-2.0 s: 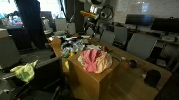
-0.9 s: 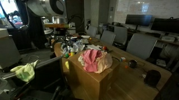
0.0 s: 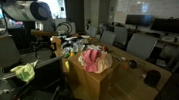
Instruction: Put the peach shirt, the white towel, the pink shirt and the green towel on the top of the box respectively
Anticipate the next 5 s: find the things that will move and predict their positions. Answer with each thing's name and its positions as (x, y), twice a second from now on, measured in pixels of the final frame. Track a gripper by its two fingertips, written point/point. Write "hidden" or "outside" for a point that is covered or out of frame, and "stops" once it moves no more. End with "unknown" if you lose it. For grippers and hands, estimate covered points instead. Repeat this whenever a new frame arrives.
gripper: (52, 56)/(38, 58) (49, 60)/(35, 60) (48, 63)/(34, 63) (48, 65)/(35, 64) (49, 67)/(36, 67) (48, 73)/(34, 73) (44, 74)/(30, 75) (43, 72)/(29, 73) (42, 75)/(29, 75) (43, 76)/(29, 76) (43, 77)/(32, 77)

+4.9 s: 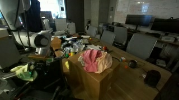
light green towel: (26, 72) (27, 71) (28, 70) (31, 67) (38, 62) (47, 54) (56, 44) (68, 38) (85, 37) (89, 38) (92, 45)
gripper: (43, 77)/(32, 77) (41, 77)/(37, 77) (42, 73)/(41, 73) (45, 64)/(45, 64) (49, 52)/(48, 52) (51, 38)/(51, 38) (53, 22)/(53, 22) (66, 14)/(66, 14) (84, 14)/(84, 14) (92, 15)/(92, 15) (96, 17)/(96, 17)

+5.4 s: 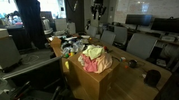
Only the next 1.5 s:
gripper: (99, 20)/(95, 20) (101, 25)/(92, 25) (103, 36)/(92, 36) (102, 45)/(91, 46)

